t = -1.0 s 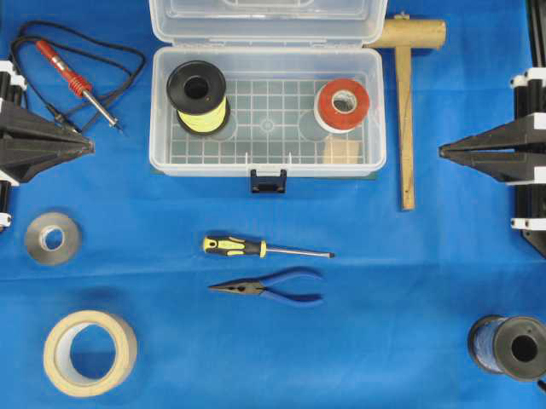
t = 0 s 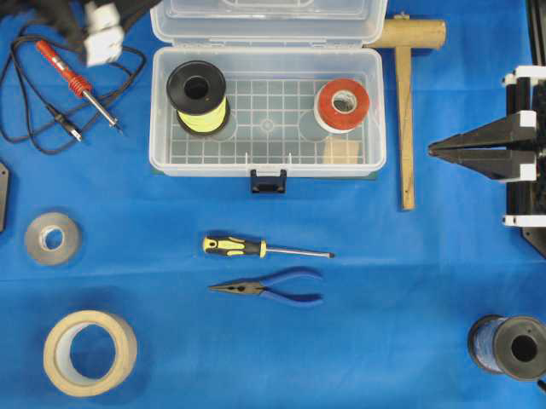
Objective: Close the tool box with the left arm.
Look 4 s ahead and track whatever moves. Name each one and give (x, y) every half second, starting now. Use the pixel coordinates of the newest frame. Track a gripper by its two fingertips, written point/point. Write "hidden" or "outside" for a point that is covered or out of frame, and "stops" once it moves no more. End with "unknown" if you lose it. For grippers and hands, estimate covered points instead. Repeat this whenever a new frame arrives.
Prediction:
clear plastic toolbox lid: (268, 17) (268, 17) (268, 17) (268, 17) (269, 19) (269, 57) (270, 95) stops
robot's left gripper: outside outside outside outside outside/(250, 4) (243, 45)/(249, 112) (220, 134)/(221, 200) (206, 169)/(203, 236) (138, 139)/(129, 212)
robot's right gripper: (462, 131)/(461, 118) (452, 135)/(451, 123) (448, 133)/(447, 122) (443, 126)/(443, 114) stops

